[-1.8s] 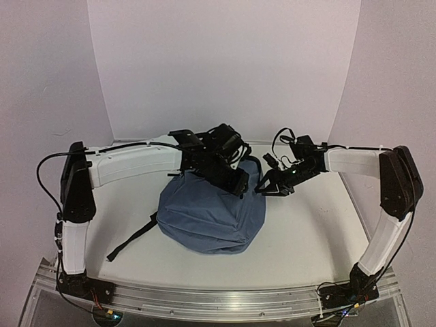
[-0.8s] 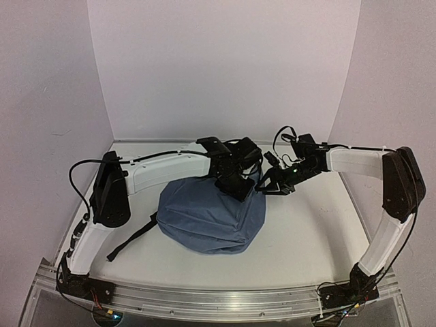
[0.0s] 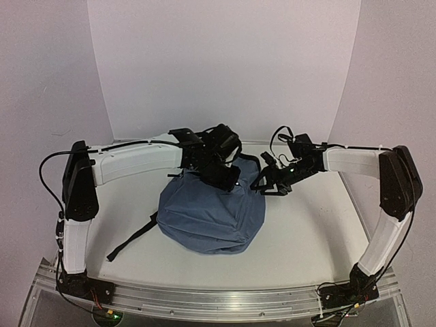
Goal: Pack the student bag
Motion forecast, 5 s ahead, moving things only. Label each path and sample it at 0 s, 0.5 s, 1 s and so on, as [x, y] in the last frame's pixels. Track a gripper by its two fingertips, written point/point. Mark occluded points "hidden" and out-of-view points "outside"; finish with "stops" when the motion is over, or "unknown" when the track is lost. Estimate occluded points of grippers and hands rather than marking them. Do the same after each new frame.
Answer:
blue backpack: [213, 204] [207, 202] [204, 201] [205, 201] [213, 201] [217, 202] stops
robot's left gripper: [231, 186]/[231, 186] [228, 186]/[229, 186] [225, 185]/[226, 185] [214, 183]/[215, 183] [197, 178]/[197, 178] [200, 177]/[201, 177] [201, 176]/[201, 176] [200, 177]/[201, 177] [191, 179]/[191, 179] [183, 181]/[183, 180] [166, 172]/[188, 168]
robot's right gripper: [251, 188]/[260, 193] [239, 194]/[249, 200] [242, 195]/[242, 195] [244, 192]/[244, 192] [256, 192]/[256, 192] [256, 172]/[272, 177] [243, 174]/[257, 178] [244, 191]/[249, 191] [252, 191]/[252, 191] [254, 190]/[254, 190] [251, 178]/[266, 181]

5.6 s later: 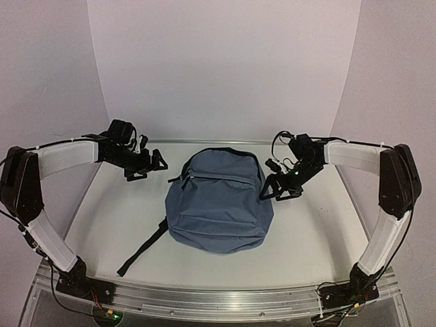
blue backpack: [219, 201] [217, 200] [227, 197] [224, 197] [223, 196] [226, 193] [227, 194] [227, 195] [220, 202] [215, 205] [215, 204]
robot's left gripper: [147, 176]/[167, 167] [170, 195]/[187, 188] [218, 220]/[236, 226] [164, 145]/[184, 139] [171, 170]/[190, 166] [183, 214]/[202, 217] [155, 159]/[174, 152] [183, 181]/[199, 178] [181, 211]/[194, 209] [171, 198]/[186, 194] [176, 194]/[191, 189]
robot's right gripper: [261, 198]/[276, 199] [252, 201]/[267, 203] [239, 160]/[254, 163] [258, 178]/[272, 178] [257, 236]/[267, 224] [261, 191]/[276, 182] [265, 171]/[283, 170] [271, 204]/[287, 202] [246, 190]/[262, 187] [249, 198]/[265, 196] [247, 211]/[261, 208]

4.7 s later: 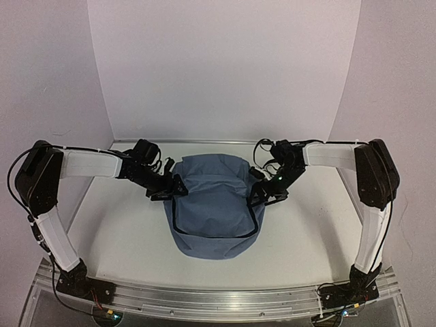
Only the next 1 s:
robot's left gripper: [172, 197]/[187, 193] [170, 190]/[189, 183] [120, 158]/[139, 146]
robot's right gripper: [248, 206]/[263, 204] [251, 200]/[266, 198] [285, 155]/[300, 154]

